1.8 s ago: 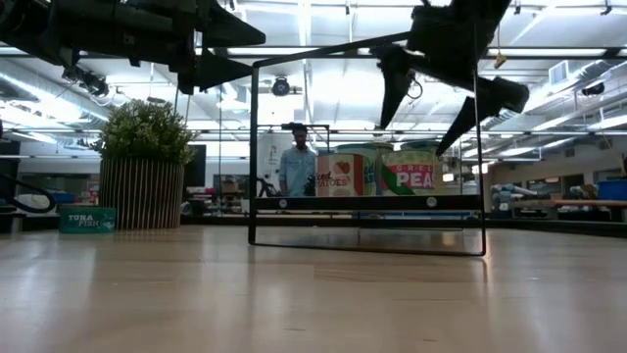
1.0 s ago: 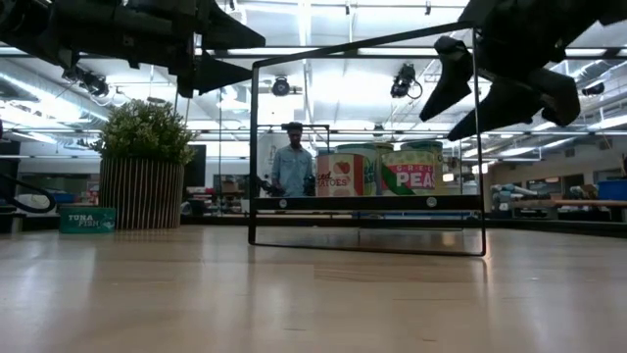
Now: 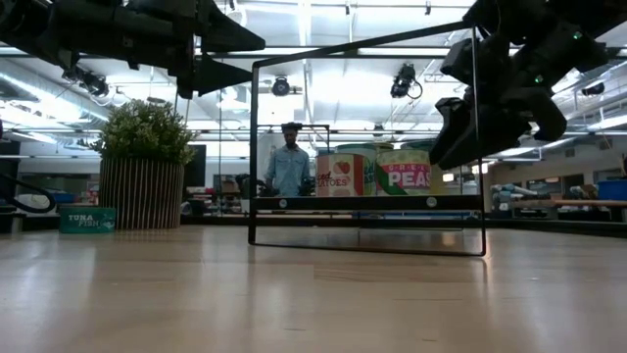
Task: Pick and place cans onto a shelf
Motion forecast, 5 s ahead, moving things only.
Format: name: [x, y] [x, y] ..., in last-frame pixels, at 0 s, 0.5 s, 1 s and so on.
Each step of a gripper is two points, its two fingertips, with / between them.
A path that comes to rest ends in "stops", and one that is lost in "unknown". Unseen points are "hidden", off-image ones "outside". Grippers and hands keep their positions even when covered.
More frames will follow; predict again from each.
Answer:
green peas can: [404, 175] [397, 174] [397, 174] [391, 174] [383, 174] stops
robot's left gripper: [253, 76]/[265, 45] [253, 76]/[265, 45] [253, 77]/[265, 47] [254, 74]/[265, 42] [254, 74]/[265, 42] [253, 78]/[265, 47] [250, 83]/[260, 50] [248, 106]/[257, 69] [207, 137]/[212, 104] [59, 189]/[81, 183] [69, 197]/[95, 208]
robot's right gripper: [441, 165]/[428, 161] [430, 152]/[418, 147] [438, 120]/[428, 119] [433, 158]/[423, 156] [410, 158]/[404, 155] [417, 124]/[412, 124] [457, 138]/[450, 138] [472, 102]/[460, 101] [487, 81]/[471, 86] [498, 82]/[478, 85] [490, 69]/[471, 72]

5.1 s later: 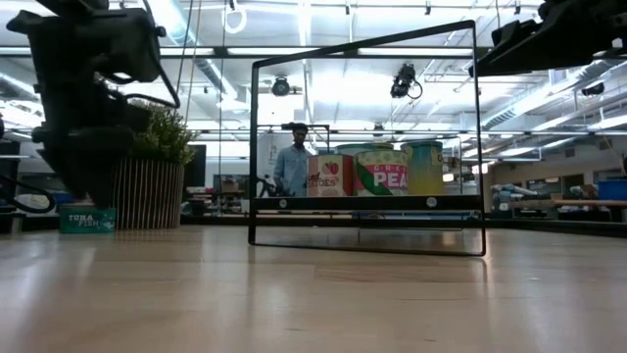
teal tuna fish can: [87, 220] [87, 220] [102, 221] [117, 222] [124, 223] [124, 223] [124, 223] [126, 223] [166, 200] [226, 172] [251, 163]
robot's left gripper: [82, 198]/[105, 208] [92, 204]/[119, 209] [95, 216]/[123, 221] [115, 216]/[142, 208] [140, 176]/[162, 166] [75, 216]/[113, 213] [104, 221]/[141, 221] [107, 233]/[141, 236] [136, 222]/[155, 220] [233, 183]/[224, 173] [269, 172]/[253, 176]

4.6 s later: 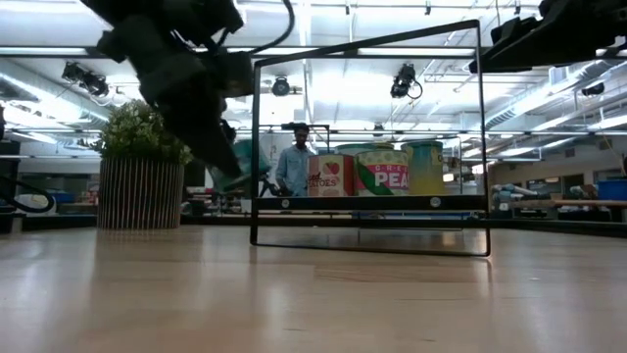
teal tuna fish can: [239, 166] [254, 162] [268, 159] [269, 156] [283, 161] [294, 163] [300, 163] [301, 165] [272, 189] [219, 221] [205, 225]
green peas can: [382, 175] [383, 175] [384, 175] [384, 175] [384, 175] [386, 175] [388, 175] [390, 175] [394, 174] stops
diced tomatoes can: [331, 176] [332, 176] [332, 176] [332, 176] [332, 176] [334, 176] [336, 176] [338, 176] [341, 176] stops
black metal frame shelf: [370, 140] [372, 140] [373, 139] [373, 139] [373, 139] [377, 139] [382, 139] [386, 139] [394, 139] [403, 138] [403, 138]
robot's left gripper: [242, 185]/[234, 175] [271, 171]/[253, 180] [283, 160]/[261, 179] [282, 163]/[268, 163] [291, 177]/[276, 178] [300, 193]/[284, 189] [310, 182]/[296, 176] [311, 183]/[297, 175] [311, 184]/[295, 180] [288, 192]/[269, 188] [221, 203]/[209, 200]
robot's right gripper: [491, 64]/[472, 68] [490, 70]/[471, 73] [480, 76]/[462, 79] [474, 64]/[458, 70] [473, 72]/[457, 77] stops

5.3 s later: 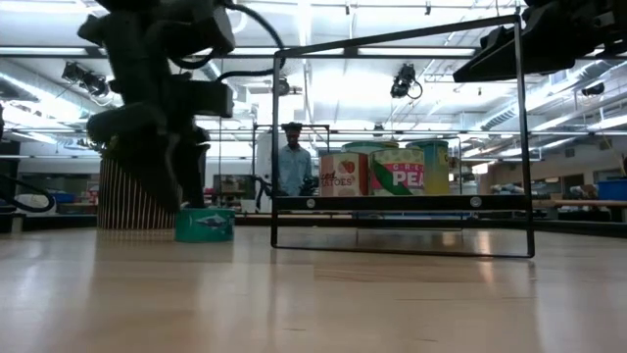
teal tuna fish can: [205, 225] [207, 225] [212, 225] [217, 226] [222, 217] [225, 204] [229, 192] [260, 102] [308, 35] [317, 61] [340, 64]
robot's left gripper: [202, 203]/[178, 212] [200, 206]/[184, 214] [196, 216]/[185, 221] [209, 221]/[203, 232] [223, 230]/[220, 239] [228, 237]/[232, 241] [230, 212]/[238, 207] [261, 127]/[273, 113] [311, 56]/[325, 33] [325, 75]/[337, 46] [346, 82]/[359, 48]
robot's right gripper: [472, 74]/[456, 78] [471, 83]/[455, 83] [449, 83]/[433, 81] [467, 73]/[459, 74] [475, 88]/[470, 88] [472, 68]/[470, 65] [470, 70]/[466, 67] [459, 67]/[456, 68] [422, 53]/[419, 54] [404, 71]/[400, 70] [399, 62]/[393, 57]

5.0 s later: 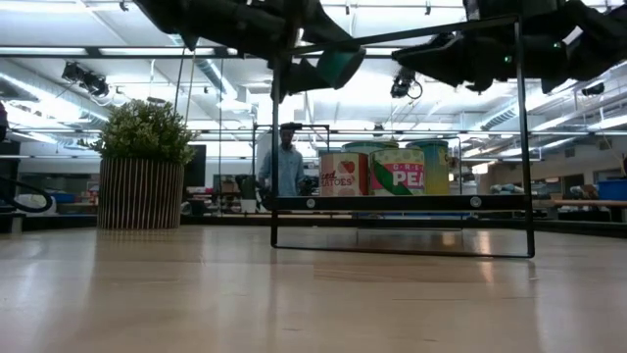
teal tuna fish can: [340, 64] [354, 26] [341, 0] hidden hidden hidden [334, 20] [298, 84] [301, 75] [304, 65] [304, 65]
robot's left gripper: [346, 82]/[359, 48] [358, 46]/[373, 20] outside outside outside outside [351, 18]/outside [303, 92]/[304, 98] [303, 62]/[302, 86] [312, 51]/[313, 80] [310, 51]/[311, 82]
robot's right gripper: [399, 62]/[393, 57] [390, 71]/[390, 57] [390, 46]/[396, 31] [352, 34]/[363, 15] outside outside [387, 14]/outside [353, 44]/[353, 50] [356, 28]/[353, 50] [333, 33]/[338, 58] [310, 50]/[322, 70]

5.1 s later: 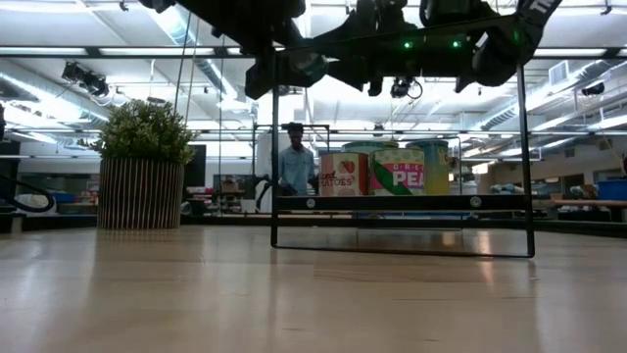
teal tuna fish can: [304, 65] [305, 61] [305, 58] [306, 61] [315, 72] [336, 90] [358, 87] [400, 56] [457, 66] [473, 125] [472, 163]
robot's left gripper: [311, 51]/[311, 82] [315, 51]/[315, 82] [316, 43]/[321, 74] [314, 39]/[325, 67] [316, 43]/[328, 67] [317, 45]/[332, 63] [302, 29]/[307, 19] [308, 35]/outside [309, 26]/outside stops
robot's right gripper: [310, 47]/[322, 67] [312, 48]/[318, 61] [313, 53]/[318, 64] [314, 59]/[320, 67] [319, 67]/[325, 73] [341, 88]/[347, 89] [364, 87]/[366, 83] [405, 61]/[406, 52] [463, 72]/[460, 60] [481, 133]/[471, 109] [482, 172]/[469, 144]

